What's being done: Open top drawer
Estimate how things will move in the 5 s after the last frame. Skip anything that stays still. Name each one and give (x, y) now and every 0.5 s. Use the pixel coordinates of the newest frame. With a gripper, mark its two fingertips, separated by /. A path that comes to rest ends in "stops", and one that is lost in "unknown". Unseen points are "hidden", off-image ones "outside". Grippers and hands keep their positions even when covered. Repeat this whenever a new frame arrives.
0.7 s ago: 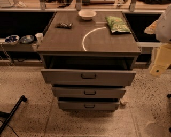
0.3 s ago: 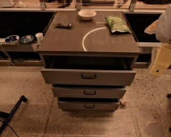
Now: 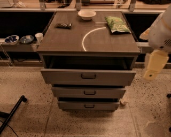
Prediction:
grey top drawer with black handle: (88, 72) (88, 72) (88, 72) (88, 72) (88, 72) (88, 72) (88, 72) (88, 74) (88, 76) (88, 78) (88, 78)
robot gripper with yellow fingers: (147, 81)/(143, 75) (130, 95)/(127, 87) (121, 97)/(118, 89) (116, 93)/(113, 85) (110, 88)/(108, 81) (109, 86)/(107, 79) (107, 84)/(106, 78) (108, 87)/(107, 81) (109, 89)/(107, 83) (109, 92)/(108, 86) (109, 90)/(107, 86)

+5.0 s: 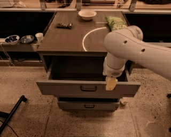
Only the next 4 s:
grey top drawer with black handle: (88, 78) (89, 79) (89, 79) (89, 79) (88, 79) (88, 81) (88, 85) (88, 90) (88, 93)
robot gripper with yellow fingers: (109, 90)/(107, 86) (104, 77)/(103, 74) (99, 70)/(98, 67) (98, 75)/(97, 73) (98, 83)/(96, 81) (99, 88)/(97, 86) (98, 95)/(96, 93) (97, 103)/(95, 101) (96, 109)/(94, 106)

